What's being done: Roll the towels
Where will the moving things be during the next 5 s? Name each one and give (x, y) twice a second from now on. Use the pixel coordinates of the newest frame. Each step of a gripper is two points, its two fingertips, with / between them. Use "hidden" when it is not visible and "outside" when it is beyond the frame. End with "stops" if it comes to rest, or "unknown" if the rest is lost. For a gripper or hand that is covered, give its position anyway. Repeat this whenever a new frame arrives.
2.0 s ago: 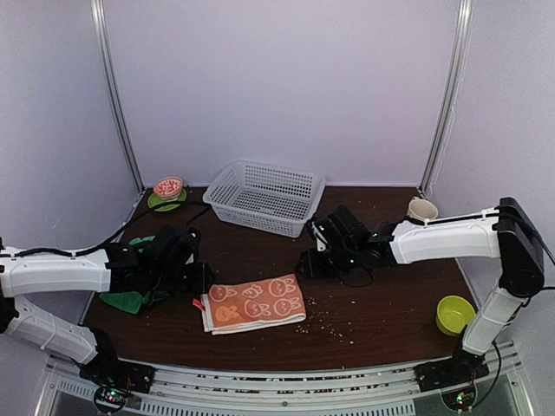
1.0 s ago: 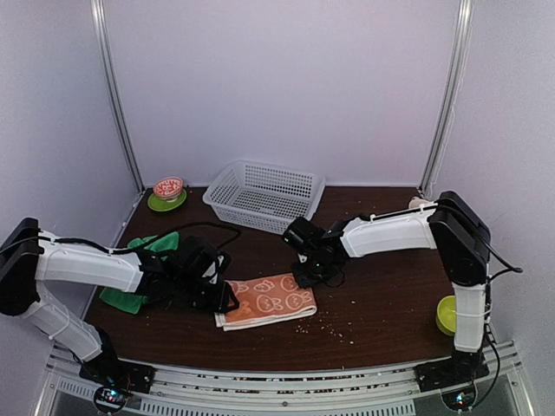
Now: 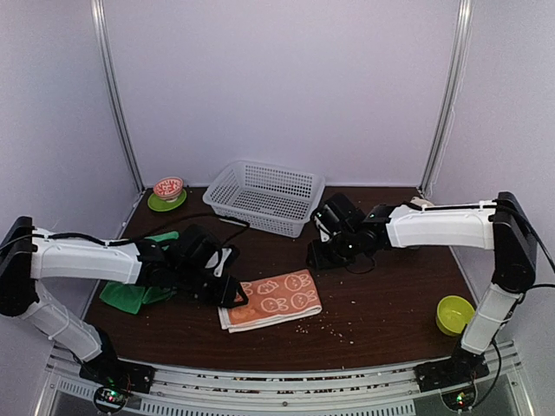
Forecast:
orange patterned towel: (269, 301) (269, 301) (269, 301) (269, 301) (270, 301) (272, 301) (295, 299) (314, 299) (318, 300) (315, 301) (312, 302)
robot's left gripper: (233, 300)/(247, 302) (260, 282)/(268, 283) (258, 295)/(267, 296) (252, 274)/(264, 274) (243, 288)/(254, 289) (253, 281)/(263, 282) (254, 286)/(263, 287) (277, 278)/(286, 279) (282, 283)/(290, 284) (286, 285)/(293, 285) (303, 277)/(310, 275)
robot's right gripper: (307, 263)/(321, 261) (307, 298)/(315, 297) (315, 310)/(322, 308) (298, 268)/(309, 267) (313, 281)/(324, 281) (310, 296)/(320, 298) (333, 297)/(334, 297) (363, 289)/(364, 289) (353, 292)/(354, 292) (346, 298)/(346, 298) (340, 306)/(340, 306)

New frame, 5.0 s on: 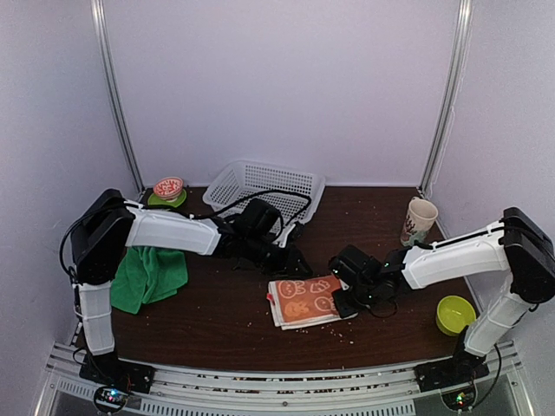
robot's left gripper: (305, 276)/(312, 275) (325, 284)/(332, 282) (333, 284)/(339, 282) (333, 284)/(338, 282) (329, 289)/(334, 286) (329, 289)/(334, 286) (329, 289)/(334, 287) (322, 287)/(327, 285) (332, 275)/(336, 273) (335, 282)/(339, 280) (335, 286)/(339, 284)
robot's right gripper: (340, 306)/(340, 306) (337, 304)/(337, 304) (337, 304)/(337, 304) (334, 304)/(340, 302) (343, 284)/(358, 282) (340, 292)/(352, 295) (342, 295)/(342, 295) (351, 290)/(352, 290) (349, 295)/(350, 295) (349, 295)/(350, 294) (342, 289)/(355, 286)

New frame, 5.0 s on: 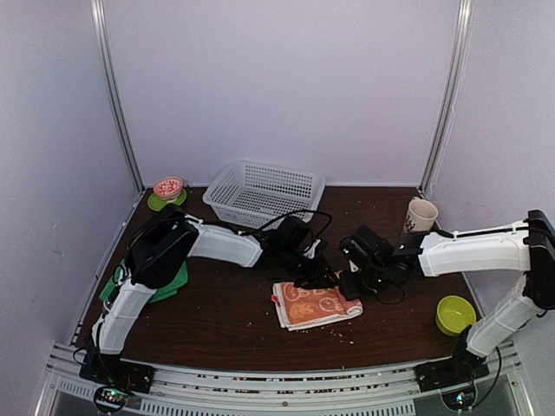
orange patterned towel: (317, 302) (317, 302) (317, 302) (324, 298) (329, 297) (330, 301) (329, 302) (325, 302) (322, 302) (319, 302) (316, 302)
robot's left gripper: (335, 286)/(339, 284) (334, 287)/(339, 284) (334, 287)/(339, 284) (332, 288)/(337, 285) (311, 291)/(318, 288) (310, 292)/(317, 289) (312, 290)/(319, 286) (318, 284)/(324, 281) (326, 281)/(332, 278) (333, 279)/(340, 275) (335, 283)/(339, 281)
robot's right gripper: (341, 289)/(354, 286) (350, 291)/(363, 294) (343, 293)/(352, 297) (349, 293)/(351, 294) (358, 287)/(359, 286) (357, 290)/(359, 289) (346, 297)/(357, 291) (340, 298)/(353, 292) (337, 300)/(350, 294) (332, 302)/(344, 296) (328, 302)/(340, 296)

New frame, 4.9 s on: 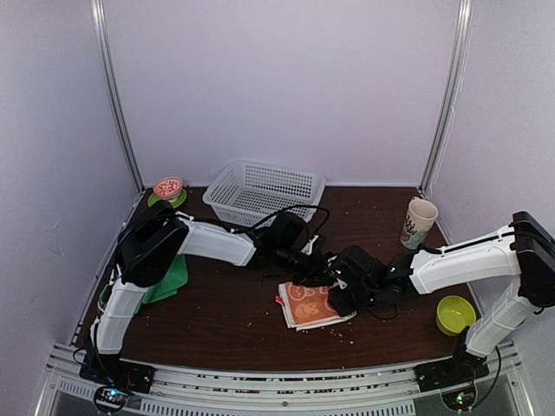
robot's left gripper: (335, 283)/(340, 280) (330, 285)/(330, 285) (328, 285)/(329, 285) (327, 287)/(327, 287) (323, 289)/(323, 289) (314, 291)/(315, 290) (303, 302)/(309, 300) (331, 266)/(334, 264) (330, 283)/(332, 282) stops
robot's right gripper: (329, 302)/(341, 296) (326, 303)/(341, 295) (337, 281)/(352, 279) (333, 297)/(346, 299) (338, 302)/(343, 303) (335, 300)/(338, 299) (339, 300)/(343, 299) (343, 299)/(346, 298) (340, 300)/(349, 296) (337, 302)/(349, 298) (342, 306)/(358, 300)

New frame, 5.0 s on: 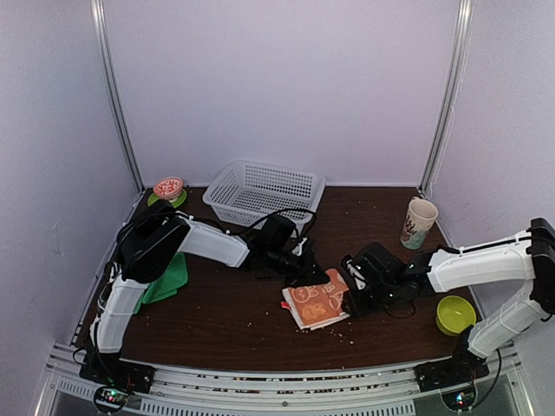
orange patterned towel: (319, 301) (320, 301) (320, 301) (321, 302) (318, 305) (314, 308) (313, 309) (314, 310) (315, 310) (315, 312) (319, 312)
robot's left gripper: (327, 281)/(328, 280) (327, 281)/(328, 280) (324, 283)/(327, 280) (309, 285)/(314, 281) (307, 284)/(312, 281) (308, 284)/(312, 281) (306, 288)/(310, 284) (312, 287)/(316, 284) (313, 292)/(315, 291) stops
robot's right gripper: (342, 307)/(357, 301) (337, 291)/(353, 292) (340, 297)/(342, 297) (341, 297)/(343, 296) (339, 299)/(342, 297) (330, 303)/(337, 298) (332, 306)/(335, 304) (333, 306)/(336, 304) (323, 314)/(328, 309) (321, 297)/(337, 290) (340, 299)/(357, 300)

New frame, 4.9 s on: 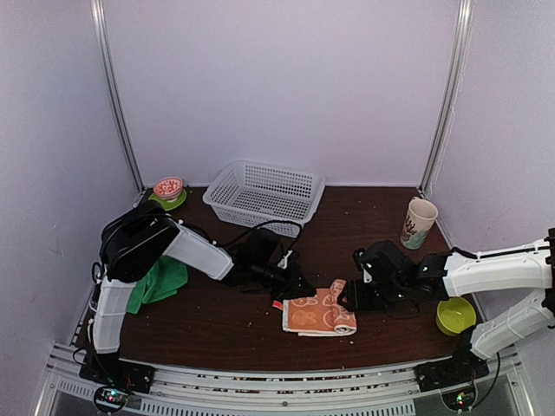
robot's left gripper: (313, 294)/(315, 293) (313, 294)/(315, 293) (312, 293)/(313, 292) (318, 277)/(320, 276) (332, 282)/(334, 281) (331, 290)/(332, 289) (330, 290)/(331, 289) (327, 291)/(329, 290) (301, 294)/(305, 291) (281, 307)/(285, 305) (268, 310)/(272, 307)
robot's right gripper: (338, 300)/(356, 300) (337, 302)/(354, 304) (337, 305)/(341, 305) (339, 302)/(341, 301) (338, 302)/(342, 301) (333, 300)/(352, 296) (335, 305)/(353, 309) (337, 309)/(338, 309) (344, 301)/(346, 300) (339, 301)/(340, 299) (328, 317)/(334, 308)

